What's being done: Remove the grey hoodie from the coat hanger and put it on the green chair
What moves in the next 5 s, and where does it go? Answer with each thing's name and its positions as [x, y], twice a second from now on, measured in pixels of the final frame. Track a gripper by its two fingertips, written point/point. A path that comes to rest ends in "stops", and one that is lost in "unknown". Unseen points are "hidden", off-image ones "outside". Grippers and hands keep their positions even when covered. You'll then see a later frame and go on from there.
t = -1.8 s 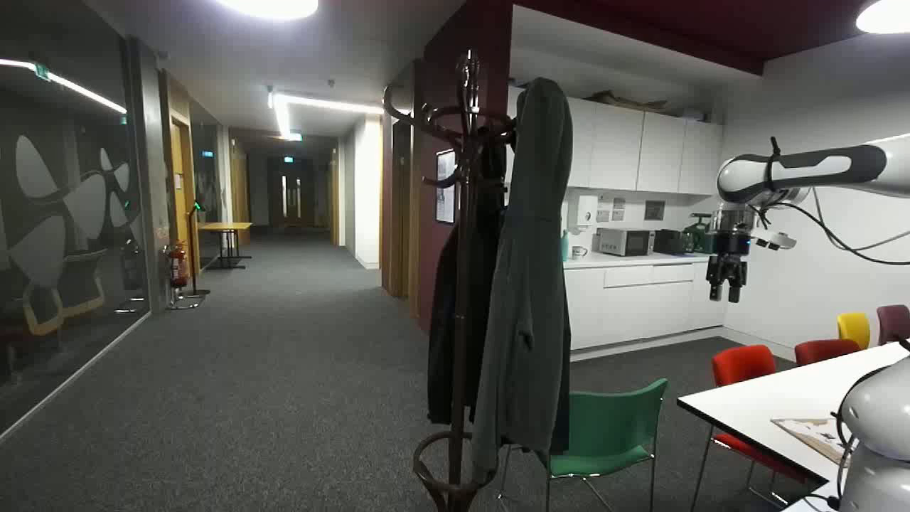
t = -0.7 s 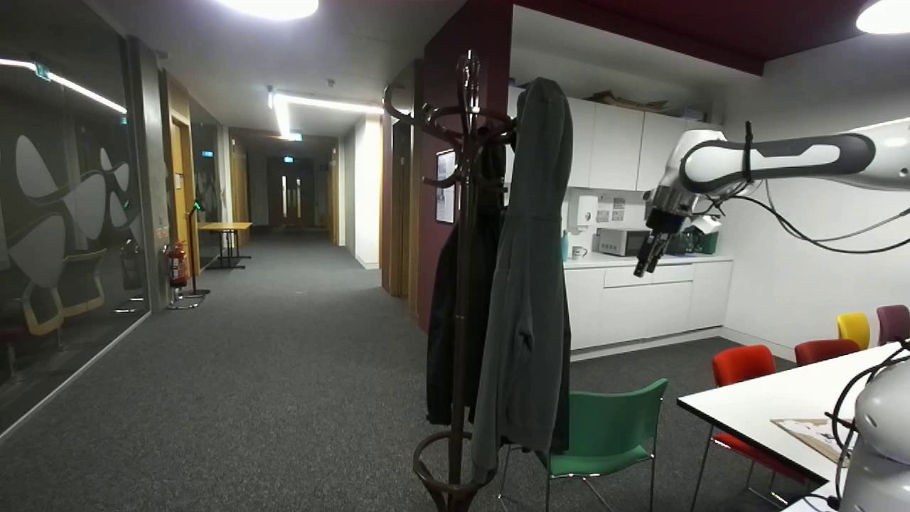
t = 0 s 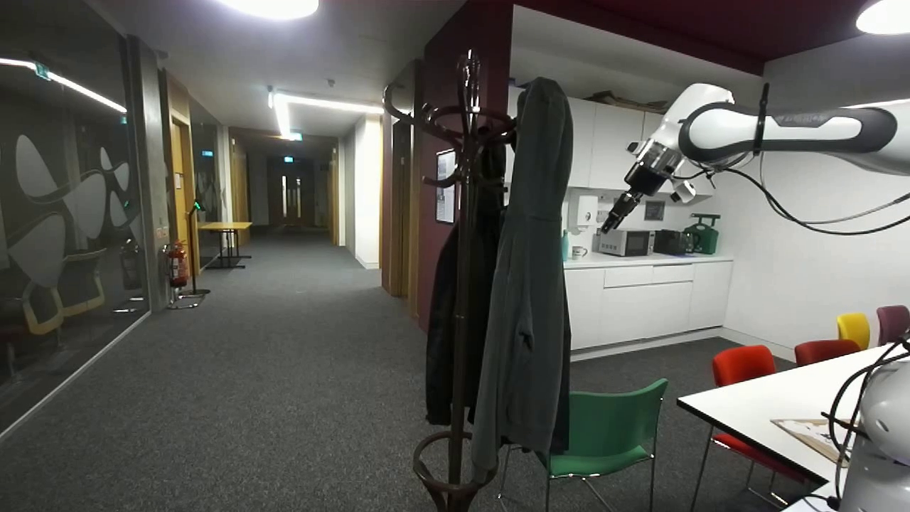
grey hoodie: [525, 282] [525, 282] [525, 282] [525, 282] [525, 282] [525, 282] [525, 282] [525, 282] [529, 282] [548, 282] [562, 279]
gripper: [611, 227]/[603, 232] [604, 202]/[595, 212] [595, 153]/[580, 167] [595, 118]/[574, 130] [578, 104]/[556, 112] [579, 97]/[555, 104] [576, 97]/[558, 102] [563, 103]/[560, 104] [561, 97]/[561, 98] [561, 72]/[560, 73] [560, 46]/[559, 46]

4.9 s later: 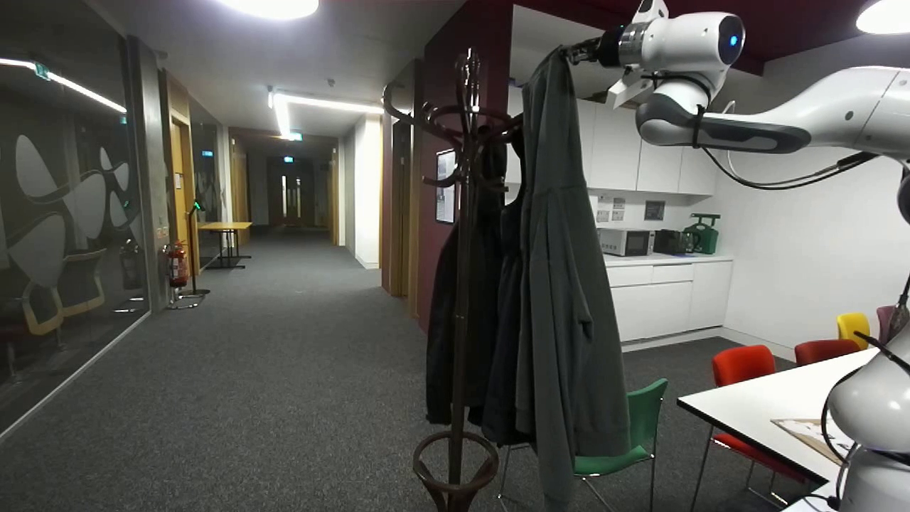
grey hoodie: [567, 279] [547, 281] [526, 283] [523, 285] [520, 287] [513, 285] [503, 281] [498, 278] [510, 281] [513, 279] [504, 279]
gripper: [561, 50]/[560, 50] [555, 42]/[554, 42] [539, 46]/[538, 47] [519, 55]/[518, 56] [541, 50]/[540, 51] [546, 49]/[544, 50] [559, 45]/[541, 54] [569, 67]/[542, 78] [562, 89]/[536, 95] [554, 92]/[528, 96] [540, 99]/[526, 101]

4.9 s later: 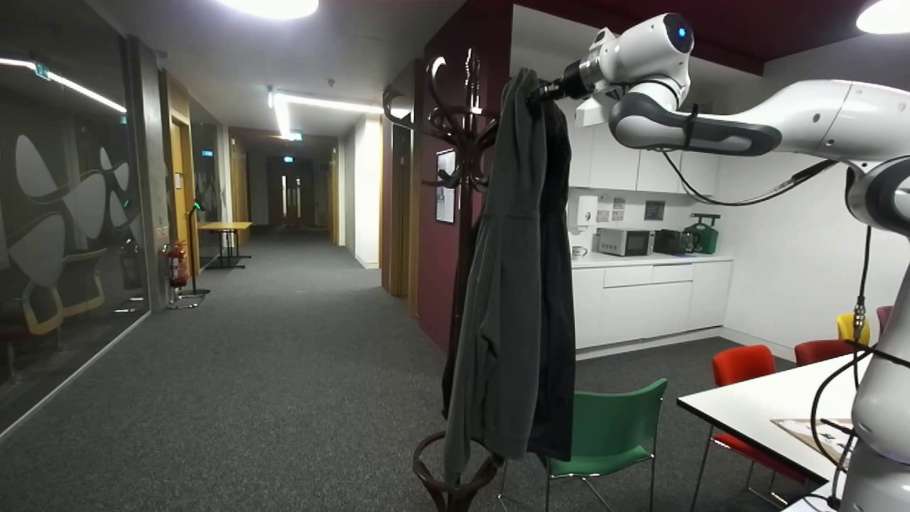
grey hoodie: [502, 279] [515, 277] [527, 276] [533, 273] [502, 268] [491, 290] [527, 303] [556, 310] [581, 327] [623, 337] [656, 336]
gripper: [542, 99]/[526, 102] [531, 92]/[528, 93] [534, 66]/[531, 66] [529, 45]/[527, 46] [511, 33]/[509, 35] [510, 43]/[508, 45] [529, 68]/[527, 69] [557, 88]/[555, 89] [595, 120]/[593, 121] [640, 133]/[637, 134] [673, 138]/[670, 139]

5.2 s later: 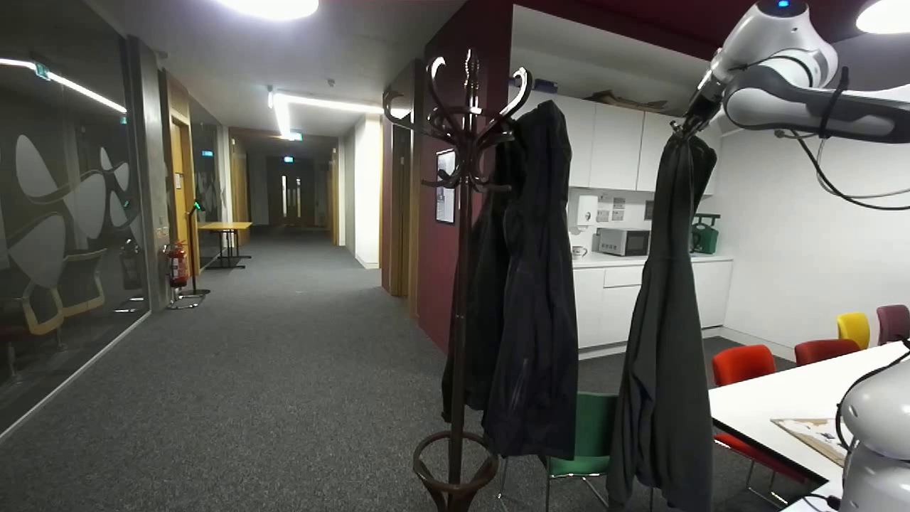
grey hoodie: [664, 333] [660, 345] [654, 350] [657, 354] [654, 355] [651, 355] [653, 356] [652, 358] [646, 364] [639, 370] [637, 371]
gripper: [680, 142]/[677, 143] [684, 154]/[681, 155] [677, 170]/[675, 171] [672, 186]/[669, 187] [671, 193]/[669, 194] [670, 191]/[667, 192] [668, 197]/[666, 198] [661, 193]/[659, 194] [637, 210]/[635, 211] [625, 221]/[623, 222] [627, 221]/[625, 222]

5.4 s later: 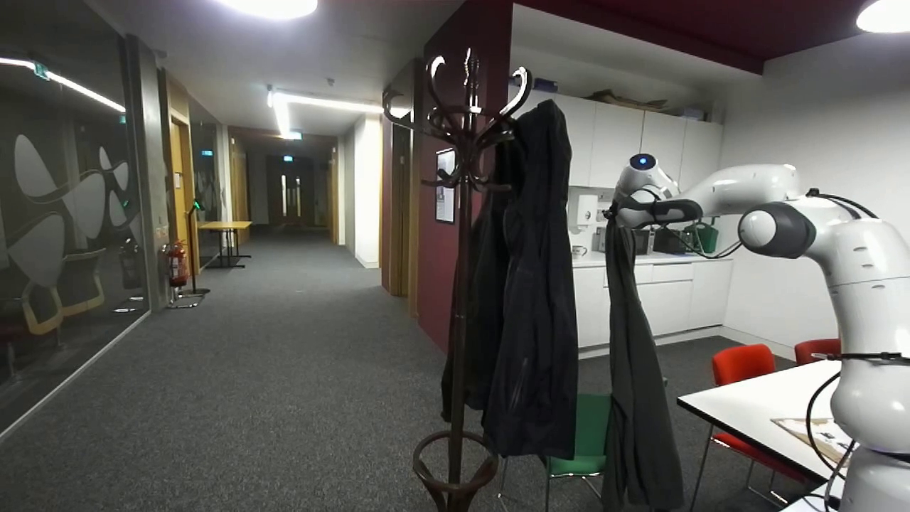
grey hoodie: [636, 373] [636, 370] [634, 371] [630, 383] [634, 449] stops
gripper: [616, 221]/[614, 222] [614, 216]/[611, 217] [611, 219]/[609, 219] [611, 230]/[603, 232] [617, 224]/[597, 228] [617, 214]/[595, 219] [620, 183]/[596, 187] [627, 173]/[602, 175] [635, 176]/[609, 177] [635, 186]/[611, 187] [633, 191]/[610, 191]

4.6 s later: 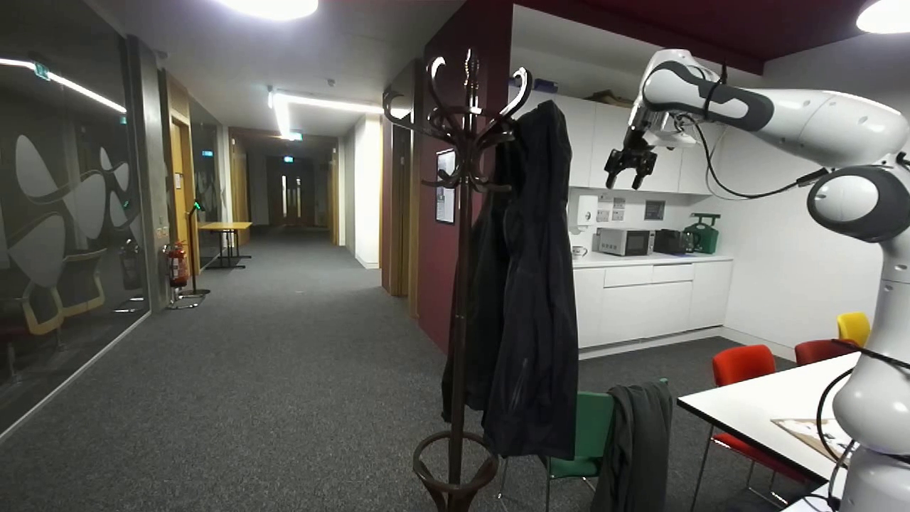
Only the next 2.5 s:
gripper: [634, 189]/[610, 189] [633, 192]/[610, 191] [628, 210]/[605, 209] [639, 223]/[616, 222] [665, 230]/[641, 230] [686, 248]/[661, 249]

